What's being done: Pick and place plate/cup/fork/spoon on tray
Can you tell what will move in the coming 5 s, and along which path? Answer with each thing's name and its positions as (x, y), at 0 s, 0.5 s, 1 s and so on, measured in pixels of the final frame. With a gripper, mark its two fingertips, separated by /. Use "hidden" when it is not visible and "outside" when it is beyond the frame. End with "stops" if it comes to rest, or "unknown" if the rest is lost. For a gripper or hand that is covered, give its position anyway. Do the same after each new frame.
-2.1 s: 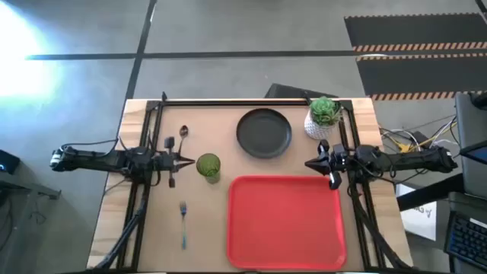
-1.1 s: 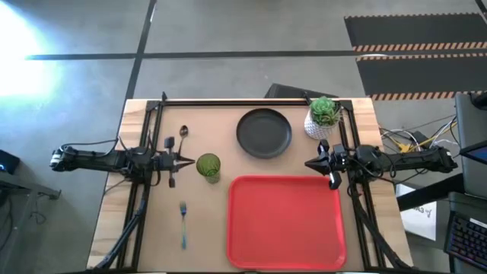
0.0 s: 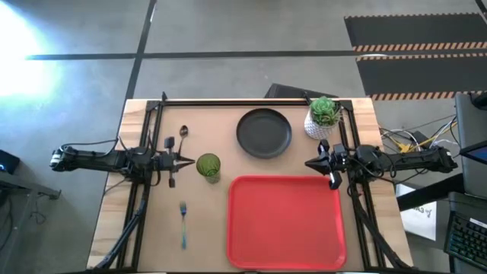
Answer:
robot's left gripper: (195, 162)/(195, 162) (195, 162)/(195, 162) (195, 162)/(195, 162) (196, 163)/(196, 163) (196, 152)/(196, 152) (193, 130)/(194, 136) (195, 116)/(197, 129) (194, 115)/(196, 128) (193, 115)/(194, 128) (192, 116)/(193, 129) (189, 117)/(190, 130)
robot's right gripper: (305, 165)/(305, 165) (307, 162)/(307, 162) (309, 154)/(309, 154) (309, 152)/(309, 152) (309, 152)/(309, 152) (320, 143)/(320, 142) (314, 128)/(315, 121) (287, 136)/(290, 129) (272, 146)/(273, 140) (267, 157)/(269, 150) (266, 160)/(267, 151)

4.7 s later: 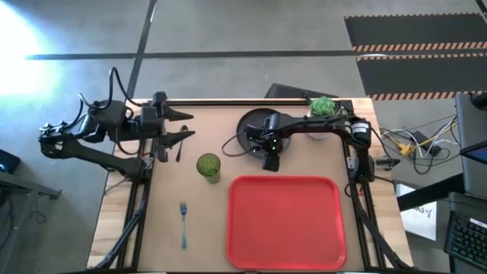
black round plate: (264, 133) (264, 133) (264, 133) (264, 131) (264, 130) (265, 130) (270, 126) (277, 129) (290, 162) (303, 195) (305, 216)
robot's right gripper: (268, 160)/(269, 152) (263, 159)/(264, 151) (263, 161)/(263, 153) (262, 154)/(263, 146) (260, 155)/(261, 147) (260, 155)/(261, 153) (261, 147)/(261, 147) (270, 140)/(270, 140) (280, 175)/(280, 175) (295, 222)/(295, 221) (281, 260)/(281, 260)

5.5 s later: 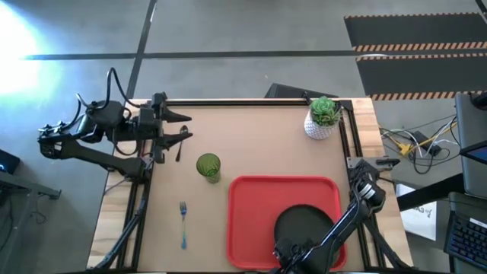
black round plate: (307, 237) (300, 230) (293, 230) stops
robot's left gripper: (189, 119)/(189, 132) (189, 119)/(189, 132) (187, 119)/(188, 132) (186, 118)/(186, 132) (185, 120)/(186, 133) (184, 119)/(184, 133) (177, 119)/(177, 133) (169, 118)/(168, 131) (166, 117)/(165, 131) (167, 118)/(166, 131) (162, 117)/(161, 131)
robot's right gripper: (285, 266)/(285, 266) (277, 258)/(277, 258) (269, 259)/(269, 259) (265, 264)/(268, 260) (268, 246)/(272, 241) (255, 208)/(258, 202) (243, 173)/(245, 167) (231, 159)/(233, 154) (228, 149)/(229, 144) (221, 150)/(223, 143) (216, 156)/(218, 149)

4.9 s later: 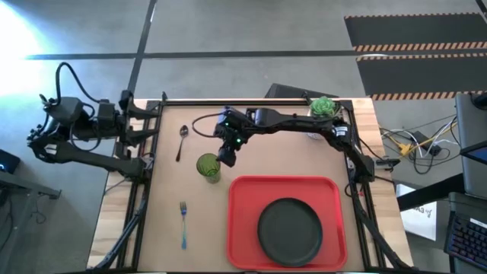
green translucent cup: (208, 167) (208, 167) (208, 167) (210, 167) (217, 172) (223, 168) (237, 170) (242, 188) (243, 193) stops
robot's right gripper: (217, 156)/(219, 150) (215, 160)/(217, 153) (214, 160)/(216, 154) (214, 162)/(216, 156) (215, 160)/(215, 159) (215, 151)/(215, 151) (242, 155)/(242, 155) (244, 178)/(244, 178) (243, 183)/(243, 183) (245, 186)/(245, 185) (244, 189)/(245, 186)

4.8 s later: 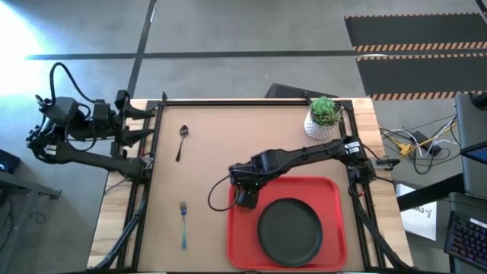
black round plate: (290, 232) (290, 232) (290, 232) (290, 232) (290, 232) (290, 232) (290, 232) (285, 231) (278, 214) stops
green translucent cup: (244, 196) (243, 196) (243, 196) (243, 196) (243, 196) (243, 196) (243, 196) (238, 197) (229, 186) stops
red plastic tray: (285, 223) (285, 223) (285, 223) (285, 223) (285, 223) (285, 223) (285, 223) (280, 222) (272, 207) stops
robot's right gripper: (246, 189)/(247, 186) (241, 188)/(242, 184) (256, 158)/(258, 155) (275, 165)/(275, 165) (294, 171)/(294, 171) (314, 185)/(314, 185) (301, 191)/(301, 191) (282, 190)/(282, 190) (271, 169)/(271, 169) (271, 159)/(271, 159) (309, 174)/(310, 174)

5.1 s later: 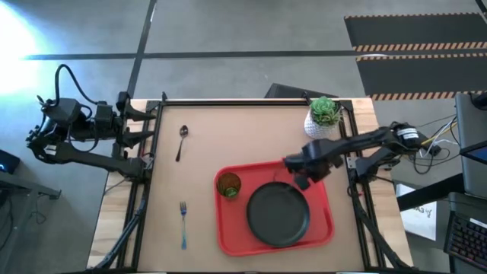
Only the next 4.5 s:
black round plate: (278, 214) (278, 214) (278, 214) (273, 215) (267, 214) (259, 213) (254, 212) stops
green translucent cup: (229, 186) (229, 186) (229, 186) (224, 184) (218, 183) (210, 182) (204, 181) stops
red plastic tray: (272, 207) (272, 207) (272, 207) (268, 207) (262, 207) (254, 205) (249, 204) stops
robot's left gripper: (161, 120)/(160, 133) (161, 120)/(160, 133) (161, 121)/(160, 135) (160, 122)/(159, 135) (160, 122)/(159, 135) (160, 122)/(159, 135) (161, 123)/(160, 136) (158, 110)/(164, 118) (165, 139)/(170, 143) (165, 144)/(175, 149)
robot's right gripper: (314, 181)/(314, 180) (327, 206)/(327, 206) (332, 212)/(332, 212) (326, 217)/(327, 217) (320, 219)/(320, 219) (309, 216)/(310, 216) (311, 207)/(311, 207) (292, 166)/(292, 166) (291, 151)/(291, 150) (288, 156)/(288, 155)

